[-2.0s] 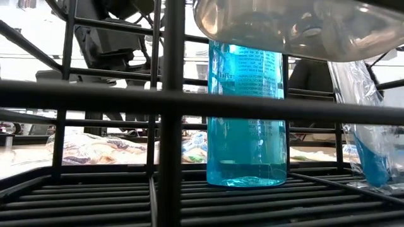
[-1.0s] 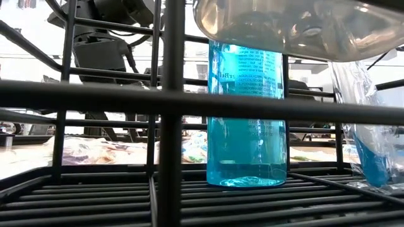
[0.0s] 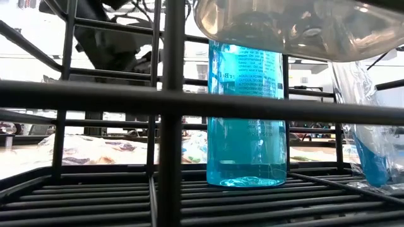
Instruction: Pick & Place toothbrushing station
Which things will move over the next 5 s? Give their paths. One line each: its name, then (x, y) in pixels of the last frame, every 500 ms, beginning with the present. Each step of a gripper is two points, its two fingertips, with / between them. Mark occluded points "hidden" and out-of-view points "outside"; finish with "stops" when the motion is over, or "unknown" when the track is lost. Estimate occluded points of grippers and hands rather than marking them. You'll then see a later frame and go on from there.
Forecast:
wrapped grey toothbrush: (90, 149) (90, 149) (90, 149) (90, 149) (90, 149) (90, 149) (90, 149) (90, 149) (90, 149) (92, 149) (100, 148)
black robot gripper: (129, 120)/(150, 122) (113, 123)/(134, 125) (155, 50)/(183, 55) (133, 96)/(163, 96) (122, 123)/(158, 121) (128, 125)/(167, 122) (131, 133)/(167, 130) (135, 141)/(168, 138) (135, 143)/(160, 144) (130, 144)/(151, 149) (132, 144)/(148, 151)

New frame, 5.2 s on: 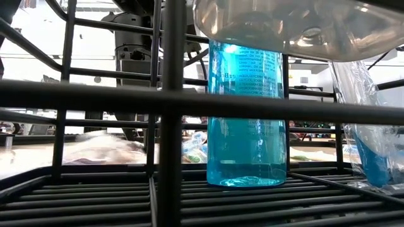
wrapped grey toothbrush: (104, 148) (147, 90) hidden hidden hidden hidden hidden hidden hidden hidden hidden
black robot gripper: (133, 144)/(146, 151) (138, 102)/(149, 105) outside outside outside outside outside outside outside outside outside

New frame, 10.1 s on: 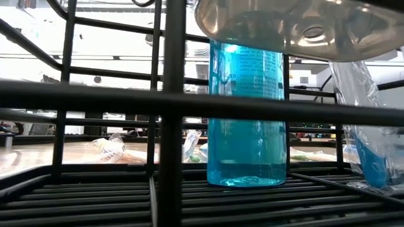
wrapped purple toothbrush: (109, 150) (109, 150) (109, 150) (109, 150) (109, 150) (109, 150) (109, 150) (109, 151) (110, 153) (105, 153) (100, 152)
black robot gripper: outside outside outside outside outside outside outside outside (101, 154)/(110, 153) (116, 133)/(125, 133) (129, 116)/(138, 116)

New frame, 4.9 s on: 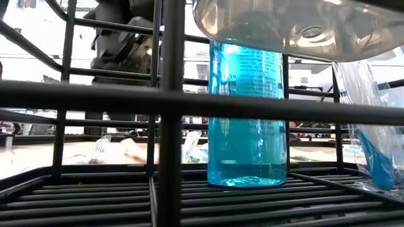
wrapped purple toothbrush: (100, 152) (100, 152) (100, 152) (100, 152) (100, 152) (100, 152) (102, 152) (114, 153) (140, 151) (144, 151) (144, 151)
wrapped orange toothbrush: (134, 153) (134, 153) (134, 153) (134, 153) (134, 153) (134, 153) (134, 153) (140, 153) (158, 154) (164, 154) (164, 154)
black robot gripper: (128, 117)/(138, 117) (130, 112)/(140, 112) (133, 110)/(142, 110) (135, 111)/(144, 111) (137, 112)/(146, 112) (134, 119)/(142, 119) (116, 146)/(122, 145) (125, 156)/(130, 154) (148, 146)/(155, 145) (167, 120)/(175, 119) (159, 131)/(168, 130)

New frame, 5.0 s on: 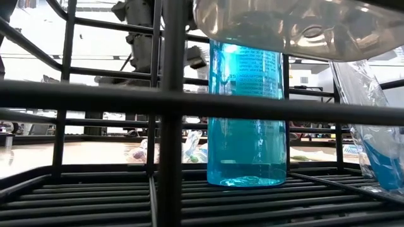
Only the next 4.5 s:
wrapped purple toothbrush: (144, 151) (144, 151) (144, 151) (144, 151) (134, 151) (108, 151) (82, 151) (66, 151) stops
wrapped orange toothbrush: (164, 154) (164, 154) (164, 154) (164, 154) (157, 154) (139, 155) (121, 155) (110, 156) stops
wrapped green toothbrush: (192, 149) (192, 149) (192, 149) (191, 149) (183, 149) (166, 149) (149, 149) (139, 149) stops
black robot gripper: (159, 131)/(168, 130) (168, 132)/(177, 131) (173, 130)/(186, 128) (175, 133)/(191, 130) (174, 140)/(189, 138) (175, 144)/(189, 142) (176, 148)/(188, 146) (177, 150)/(187, 149) outside outside

